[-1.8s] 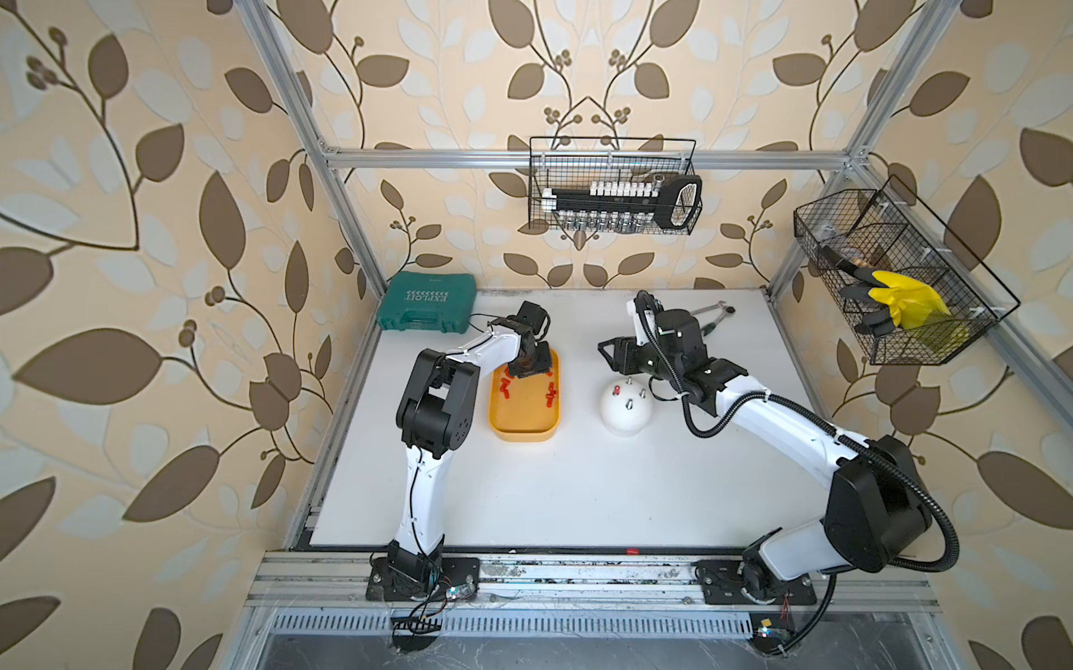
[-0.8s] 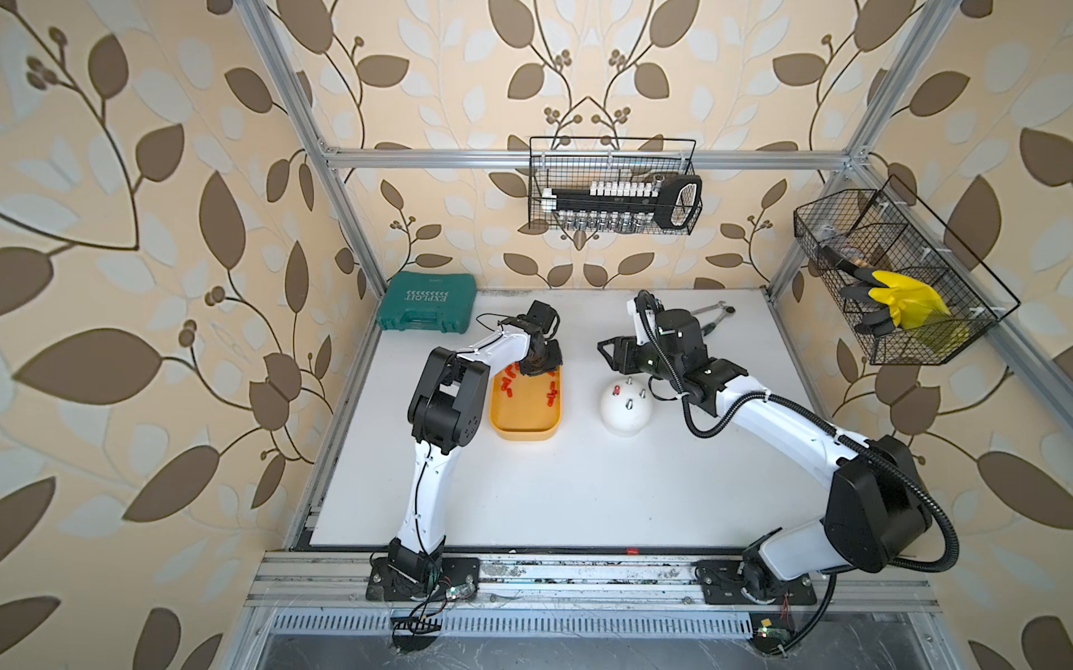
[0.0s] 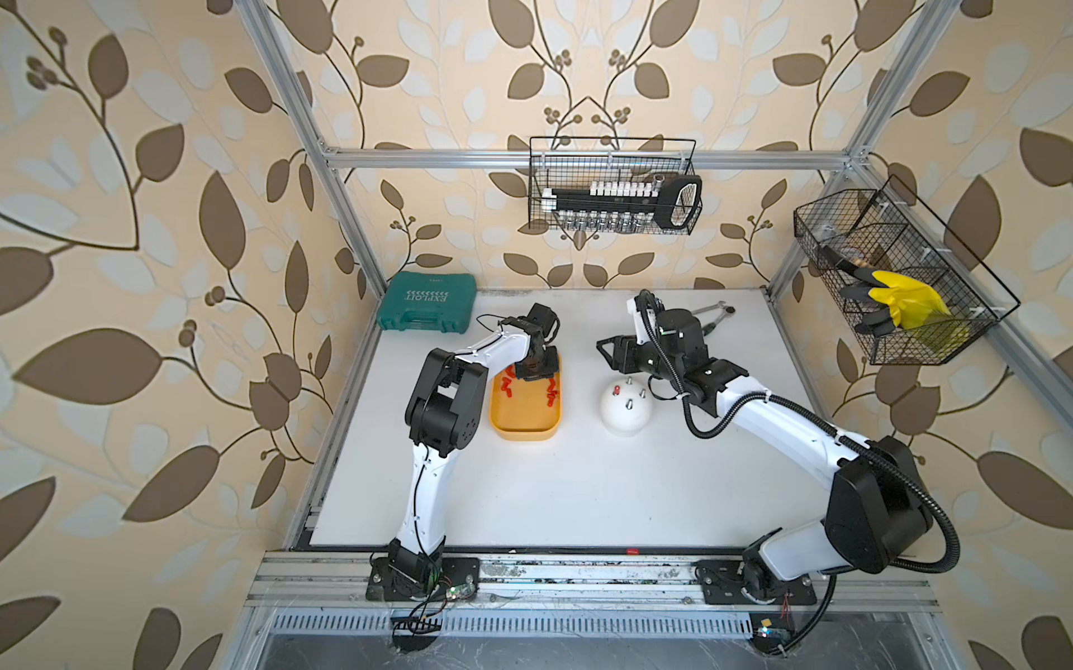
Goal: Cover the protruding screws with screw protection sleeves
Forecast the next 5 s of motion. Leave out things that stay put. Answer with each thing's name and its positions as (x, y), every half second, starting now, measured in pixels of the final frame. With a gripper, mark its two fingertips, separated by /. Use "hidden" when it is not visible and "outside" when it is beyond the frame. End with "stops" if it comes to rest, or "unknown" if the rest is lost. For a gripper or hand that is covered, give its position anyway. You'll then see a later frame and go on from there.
red screw sleeve: hidden hidden hidden hidden hidden hidden (573, 374) (580, 381) (587, 388) stops
robot's left gripper: (542, 377)/(551, 376) (544, 377)/(554, 376) (545, 363)/(554, 362) (542, 366)/(550, 365) (541, 370)/(546, 369) (545, 373)/(547, 372) (568, 371)/(570, 371) (580, 380)/(581, 383) (586, 388)/(587, 391) stops
robot's right gripper: (598, 345)/(617, 343) (598, 344)/(616, 343) (598, 344)/(616, 343) (598, 346)/(617, 344) (598, 346)/(617, 344) (600, 345)/(618, 343) (602, 353)/(615, 355) (599, 373)/(606, 374) (588, 381)/(591, 380) (586, 381)/(591, 381) (584, 392)/(590, 392)

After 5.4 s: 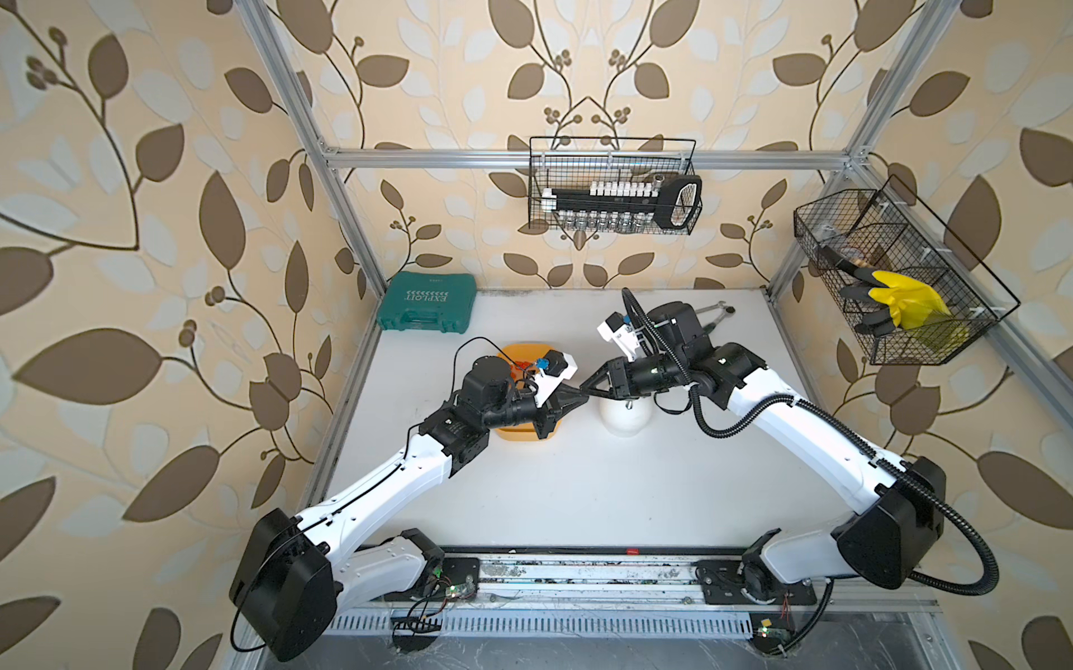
red screw sleeve: (587, 395) (588, 397) (588, 397) (588, 396) (586, 395) (585, 394) (585, 395) (585, 395) (589, 393) (610, 391) (630, 382)
robot's left gripper: (586, 396)/(587, 399) (587, 398)/(589, 401) (587, 397)/(589, 401) (587, 397)/(588, 401) (585, 394)/(587, 397) (584, 395)/(586, 399) (584, 396)/(586, 400) (583, 397)/(585, 401) (580, 389)/(587, 400) (549, 379)/(568, 397) (545, 390)/(564, 407)
robot's right gripper: (581, 389)/(588, 389) (580, 387)/(585, 387) (580, 388)/(584, 388) (585, 383)/(591, 384) (585, 394)/(593, 394) (582, 393)/(588, 393) (581, 392)/(585, 393) (583, 395)/(585, 395) (585, 394)/(586, 394) (606, 383)/(607, 384) (635, 377)/(637, 378)

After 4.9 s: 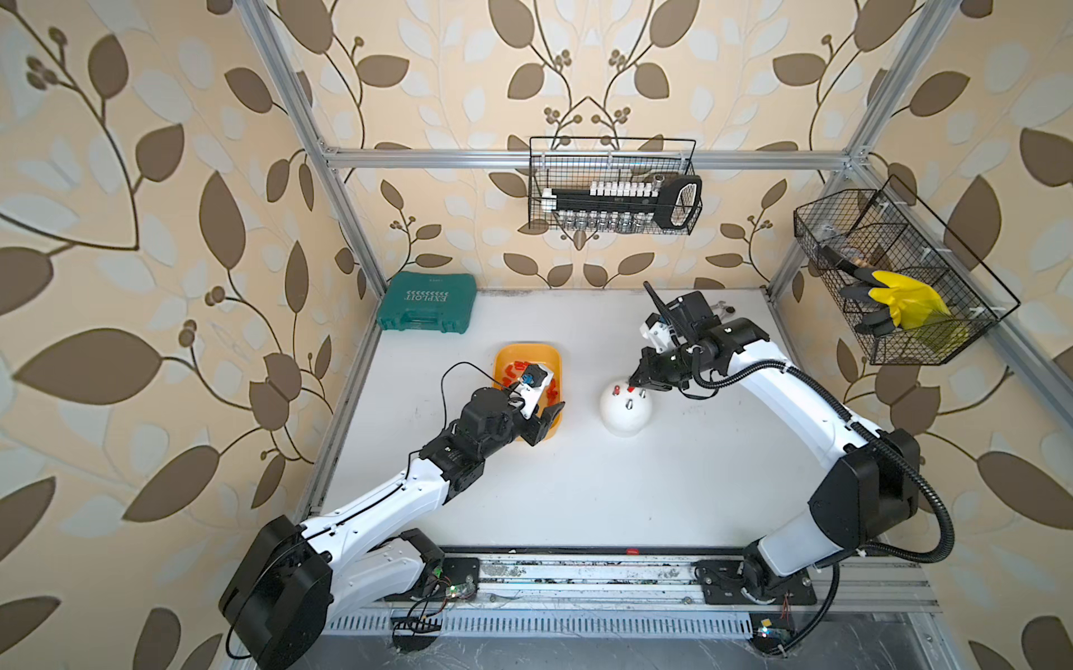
red screw sleeve: (630, 387) (629, 369) (625, 369) (630, 359) (632, 361) (632, 371) stops
robot's left gripper: (544, 388)/(563, 404) (546, 404)/(564, 421) (545, 406)/(562, 425) (543, 404)/(561, 423) (544, 406)/(566, 427) stops
robot's right gripper: (631, 383)/(632, 383) (627, 366)/(628, 367) (626, 366)/(626, 368) (627, 354)/(628, 356) (641, 359)/(643, 360) (636, 369)/(638, 369) stops

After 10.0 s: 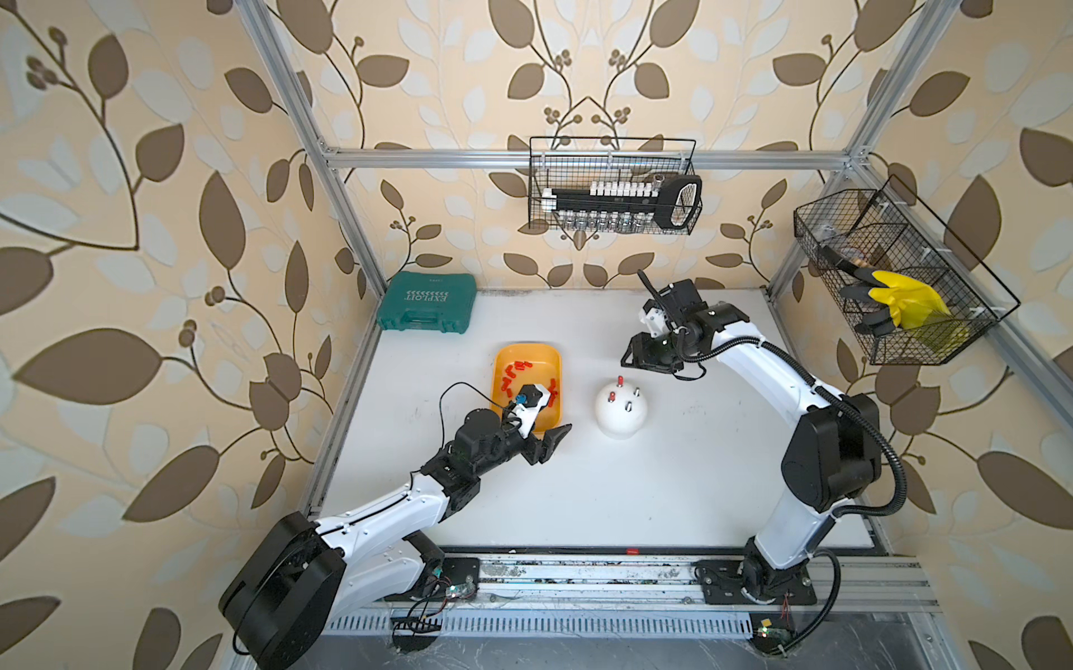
robot's left gripper: (548, 404)/(570, 426) (545, 402)/(570, 426) (513, 335)/(538, 333) (506, 376)/(522, 374) (506, 387)/(518, 387) (508, 388)/(516, 387) (507, 390)/(514, 390) (504, 388)/(513, 388) (503, 393)/(513, 393) (507, 396)/(510, 396) (517, 383)/(519, 383)
robot's right gripper: (621, 364)/(640, 367) (620, 377)/(637, 381) (638, 330)/(657, 334) (626, 342)/(644, 347) (623, 342)/(640, 346) (622, 342)/(639, 347) (621, 343)/(637, 347) (621, 343)/(637, 347) (620, 342)/(636, 347) (619, 342)/(635, 347) (611, 345)/(626, 348)

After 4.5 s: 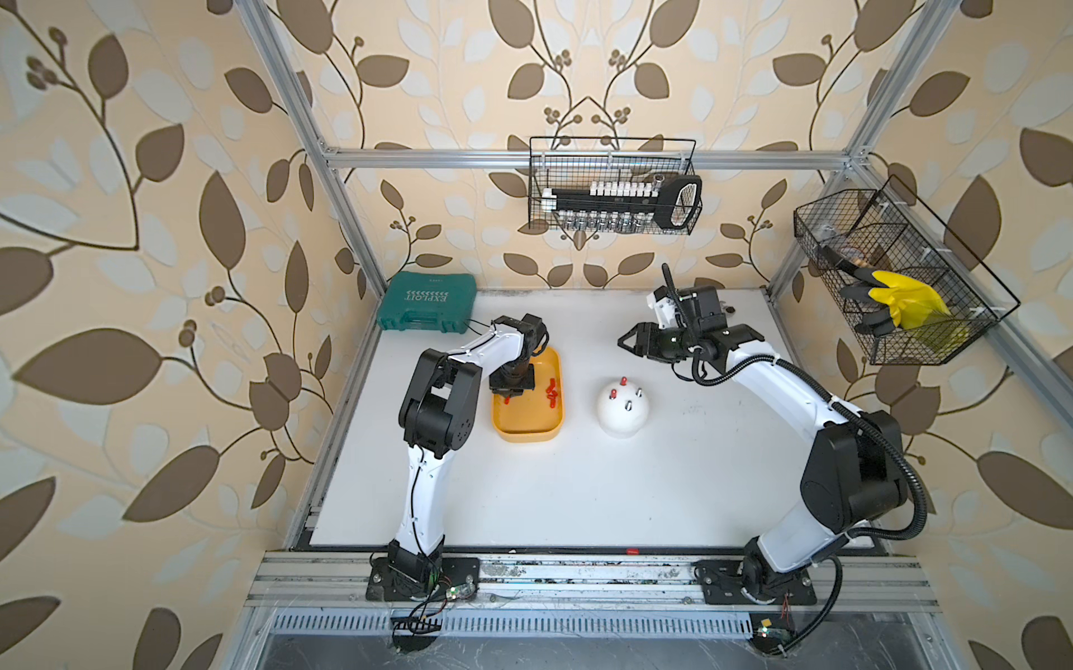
red screw sleeve: hidden hidden (550, 333) (565, 330) (568, 329) (569, 327) (570, 328) (570, 330) (567, 331) (560, 323) (561, 304)
red screw sleeve: (506, 399) hidden (550, 350) (565, 347) (570, 347) (572, 344) (573, 344) (573, 345) (572, 347) hidden hidden
robot's left gripper: (507, 396)/(510, 396) (517, 383)/(519, 383) (546, 339)/(547, 339) (569, 331)/(570, 331) (569, 336)/(570, 336) (569, 333)/(570, 333) (570, 334)/(571, 335) (569, 337)/(570, 338) (560, 339)/(561, 339) (524, 389)/(526, 388) (522, 375)/(535, 373)
robot's right gripper: (619, 342)/(635, 347) (611, 345)/(626, 348) (598, 345)/(608, 342) (586, 355)/(590, 349) (575, 362)/(576, 355) (571, 357)/(573, 350) (578, 340)/(579, 335) (570, 348)/(570, 347) (569, 350)/(570, 349) (582, 360)/(582, 360) (586, 361)/(586, 361)

